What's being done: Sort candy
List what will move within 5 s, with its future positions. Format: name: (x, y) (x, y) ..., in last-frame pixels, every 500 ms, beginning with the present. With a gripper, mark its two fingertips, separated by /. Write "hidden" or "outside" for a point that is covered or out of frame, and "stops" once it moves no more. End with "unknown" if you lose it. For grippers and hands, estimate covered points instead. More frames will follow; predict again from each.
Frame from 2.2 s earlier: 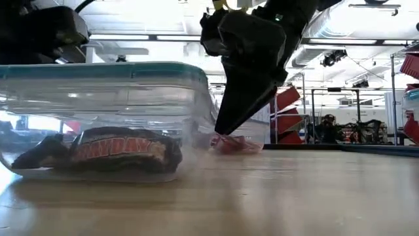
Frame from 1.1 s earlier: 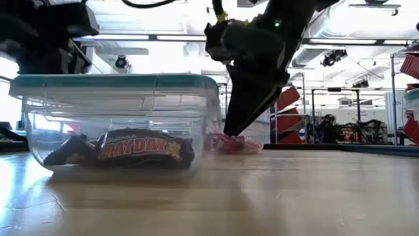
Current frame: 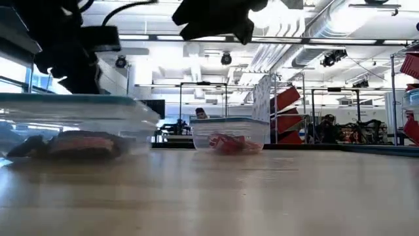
clear container of PayDay bars: (72, 127) (61, 126) (50, 125) (50, 125) (50, 125) (50, 125) (50, 125) (51, 125) (59, 125) stops
clear container of red candy: (230, 136) (230, 136) (230, 136) (218, 134) (210, 131) (217, 129) (217, 129) (213, 129) (193, 130) (183, 130) (183, 130)
clear container of yellow candy: (414, 115) (414, 115) (414, 115) (414, 115) (414, 115) (414, 115) (413, 115) (404, 115) (361, 113) (302, 127) (266, 136)
left gripper: (108, 119)/(101, 121) (89, 101)/(84, 102) (69, 83)/(66, 83) (106, 45)/(103, 49) (103, 52)/(100, 56) (96, 70)/(93, 74) (93, 92)/(89, 95) (97, 110)/(91, 112) (130, 109)/(123, 113) (146, 108)/(138, 112) (139, 109)/(132, 113)
right gripper: (174, 21)/(183, 37) (199, 66)/(208, 73) (225, 110)/(234, 109) (215, 127)/(224, 128) (232, 111)/(242, 112) (331, 56)/(336, 55) (380, 79)/(382, 80) (403, 99)/(404, 100) (321, 101)/(327, 102) (263, 107)/(271, 108) (256, 111)/(263, 112)

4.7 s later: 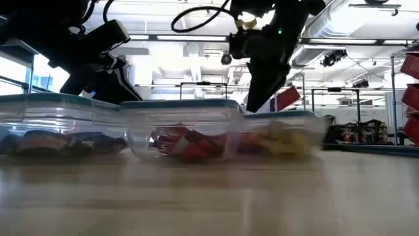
clear container of PayDay bars: (63, 126) (58, 126) (52, 127) (53, 127) (54, 127) (56, 126) (58, 126) stops
clear container of yellow candy: (274, 136) (261, 136) (261, 136) (294, 134) (328, 133) (338, 132) (340, 131) stops
left gripper: (148, 108)/(139, 112) (134, 109)/(127, 113) (120, 106)/(116, 111) (99, 110)/(94, 114) (79, 113)/(72, 116) (92, 112)/(85, 115) (104, 106)/(98, 109) (110, 97)/(104, 100) (115, 88)/(111, 92) (116, 43)/(113, 47) (107, 9)/(105, 14)
right gripper: (247, 110)/(254, 112) (263, 111)/(268, 111) (255, 125)/(263, 125) (293, 123)/(300, 123) (330, 121)/(338, 121) (312, 117)/(319, 117) (297, 110)/(304, 110) (294, 100)/(300, 100) (291, 91)/(296, 91) (288, 80)/(294, 80) (280, 79)/(285, 82)

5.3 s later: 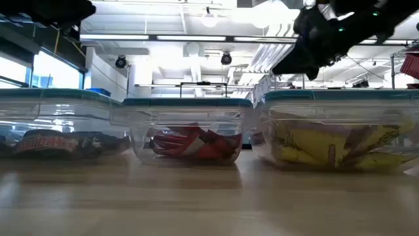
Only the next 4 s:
left gripper: (96, 7)/(93, 12) (86, 12)/(84, 17) (83, 17)/(80, 22) (79, 20)/(77, 25) (81, 22)/(78, 27) stops
right gripper: (272, 69)/(275, 74) (299, 48)/(301, 53) (311, 49)/(313, 59) (321, 57)/(323, 67) (323, 76)/(325, 81) stops

